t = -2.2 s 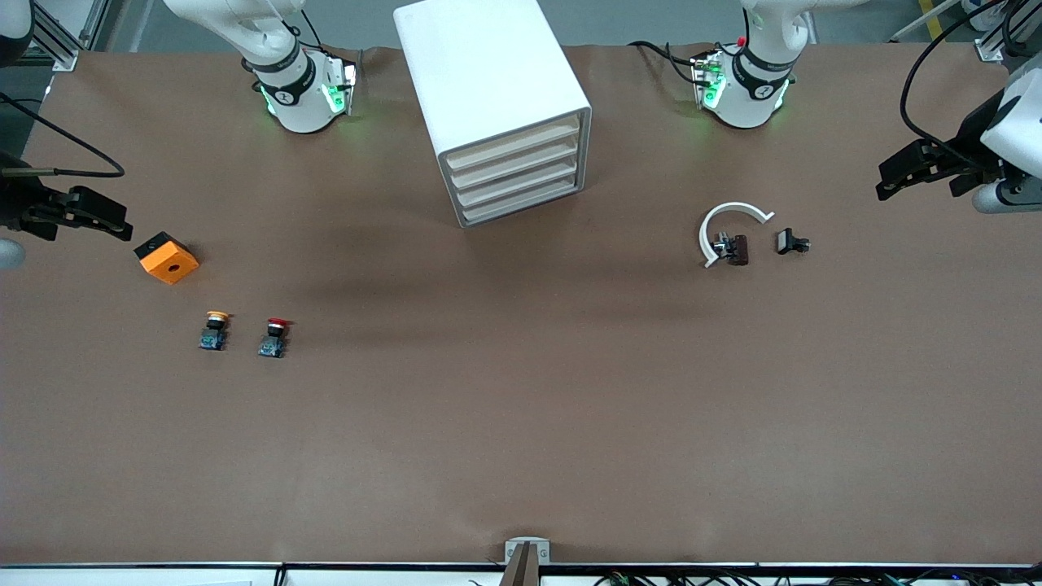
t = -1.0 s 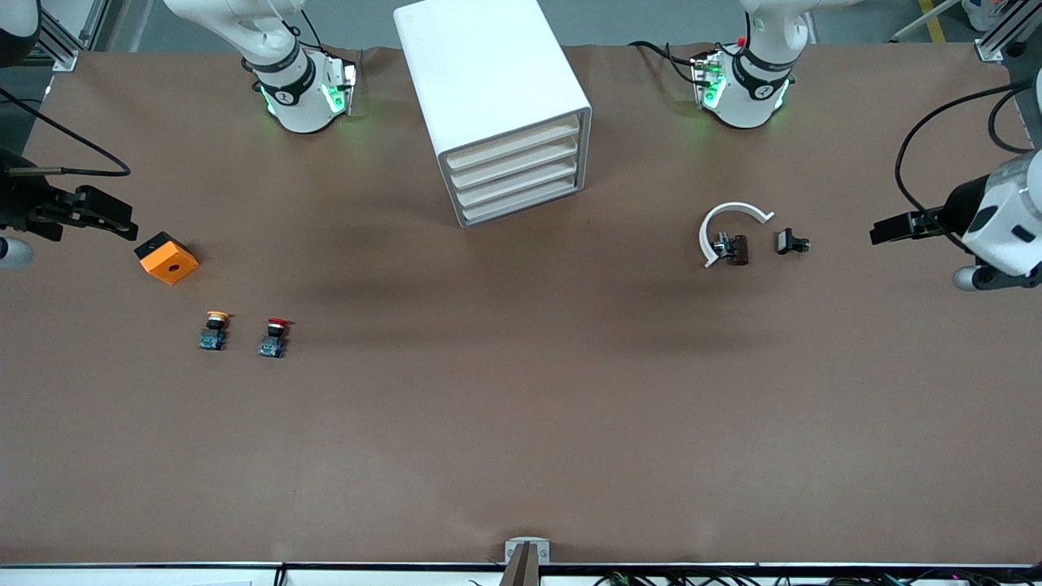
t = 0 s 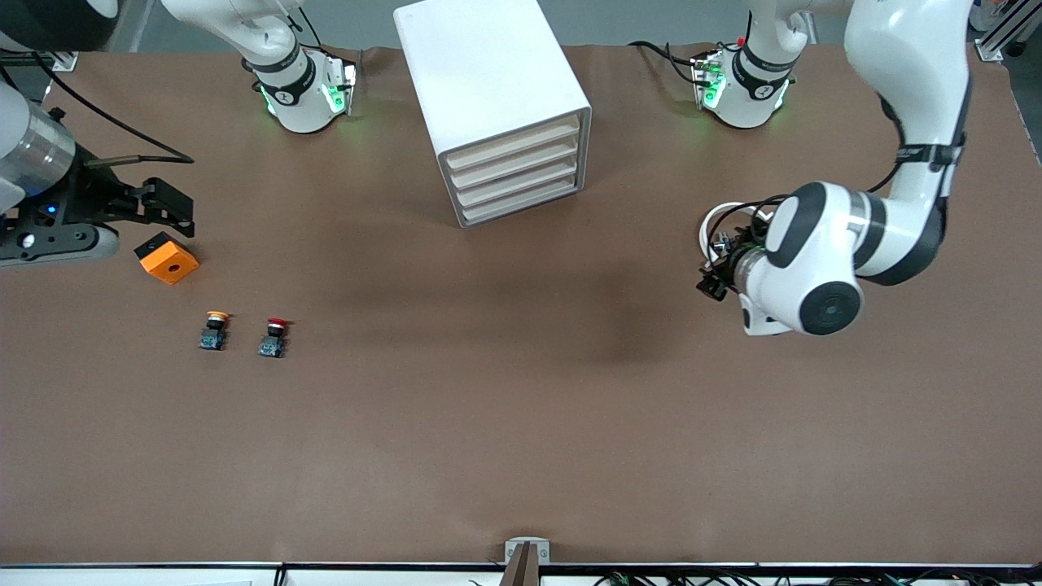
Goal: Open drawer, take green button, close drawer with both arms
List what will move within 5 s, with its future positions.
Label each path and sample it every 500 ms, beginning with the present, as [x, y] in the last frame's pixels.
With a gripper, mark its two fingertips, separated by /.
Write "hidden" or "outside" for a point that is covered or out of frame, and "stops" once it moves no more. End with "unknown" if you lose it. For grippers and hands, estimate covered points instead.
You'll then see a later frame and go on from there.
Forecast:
white drawer: [508, 163] [508, 163] [508, 163] [508, 163] [508, 163] [508, 163] [510, 166] [517, 180] [525, 195] [530, 207] [532, 215]
robot's left gripper: [703, 271]/[734, 233] [661, 267]/[676, 225] [610, 243]/[616, 204] [569, 224]/[568, 194] [550, 211]/[547, 188] [535, 194]/[533, 177] [530, 179]/[528, 170] [534, 183]/[533, 179] [549, 217]/[549, 214] [559, 251]/[557, 241] [569, 291]/[561, 255]
robot's right gripper: [122, 240]/[192, 232] [164, 251]/[233, 236] [212, 238]/[280, 231] [284, 239]/[346, 247] [322, 238]/[381, 254] [373, 240]/[423, 266] [401, 248]/[437, 286] [414, 250]/[439, 295] [423, 246]/[445, 292] [442, 237]/[463, 284] [476, 228]/[499, 271]

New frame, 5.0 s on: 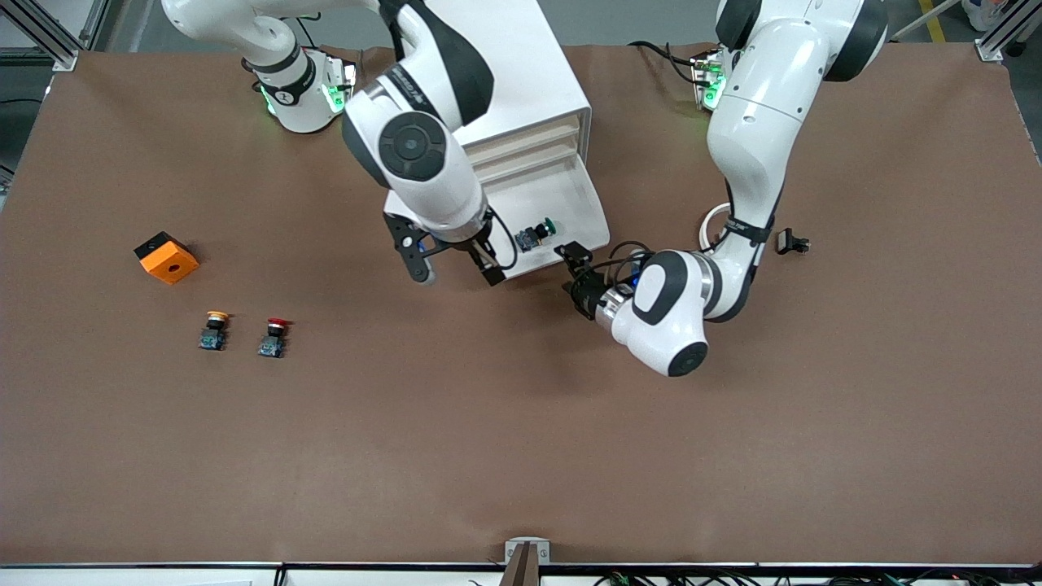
green push button: [534, 234] [534, 234] [534, 234] hidden hidden hidden hidden hidden hidden [466, 246] [379, 270]
robot's left gripper: [566, 286]/[559, 252] [628, 337]/[616, 293] [688, 350]/[688, 297] [711, 339]/[736, 290] [718, 302]/[756, 269] [733, 296]/[780, 274] [737, 289]/[787, 277] [731, 287]/[781, 275] [696, 300]/[744, 291] [652, 306]/[695, 296] [605, 286]/[645, 271]
robot's right gripper: [473, 228]/[496, 272] [491, 229]/[513, 271] [496, 223]/[518, 262] [506, 219]/[530, 256] [507, 220]/[531, 255] [510, 225]/[530, 255] [517, 234]/[528, 250] [518, 234]/[528, 250] [501, 234]/[511, 251] [452, 238]/[467, 255] [346, 283]/[368, 293]

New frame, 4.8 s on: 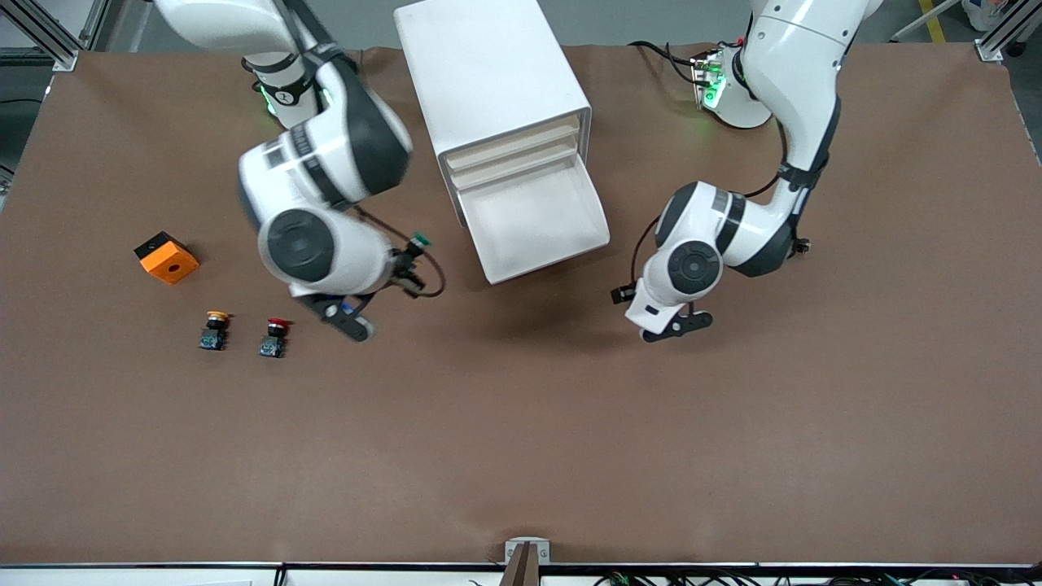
white drawer: [532, 215] [532, 215] [526, 206] [516, 180] [509, 165] stops
green push button: [410, 254] [326, 298] [310, 336] [315, 344] stops
robot's left gripper: [623, 295]/[664, 282] [583, 276]/[622, 261] [559, 260]/[598, 247] [540, 233]/[579, 220] [529, 204]/[567, 191] [522, 194]/[560, 181] [525, 203]/[563, 188] [573, 262]/[611, 240] [648, 318]/[689, 293] [747, 333]/[795, 310] [824, 321]/[880, 298]
robot's right gripper: [387, 263]/[407, 276] [308, 315]/[331, 321] [295, 356]/[316, 358] [301, 365]/[321, 365] [306, 359]/[326, 360] [308, 358]/[328, 358] [307, 359]/[329, 359] [291, 357]/[335, 357] [278, 353]/[323, 353] [252, 349]/[298, 352] [203, 352]/[254, 354]

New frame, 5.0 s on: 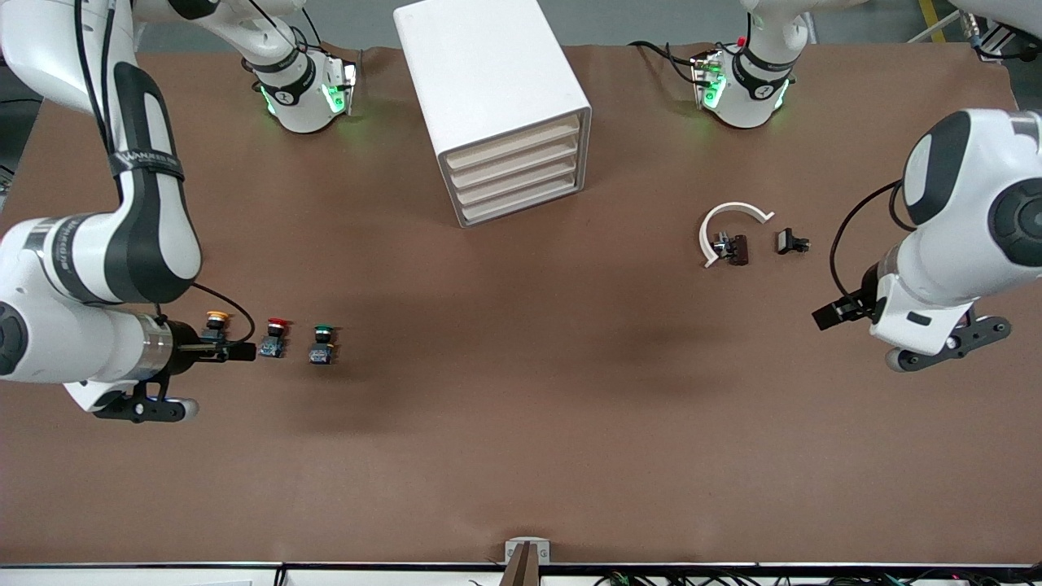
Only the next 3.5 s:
robot's left gripper: [827, 320]/[883, 297] [880, 300]/[944, 280] [917, 250]/[984, 231] [928, 214]/[997, 200] [919, 214]/[988, 203] [882, 194]/[952, 188] [863, 191]/[933, 186] [852, 199]/[922, 195]
robot's right gripper: [201, 351]/[252, 353] [173, 322]/[228, 323] [152, 286]/[209, 289] [159, 268]/[216, 269] [137, 241]/[196, 242] [102, 237]/[164, 236] [68, 214]/[135, 214] [55, 203]/[124, 203]

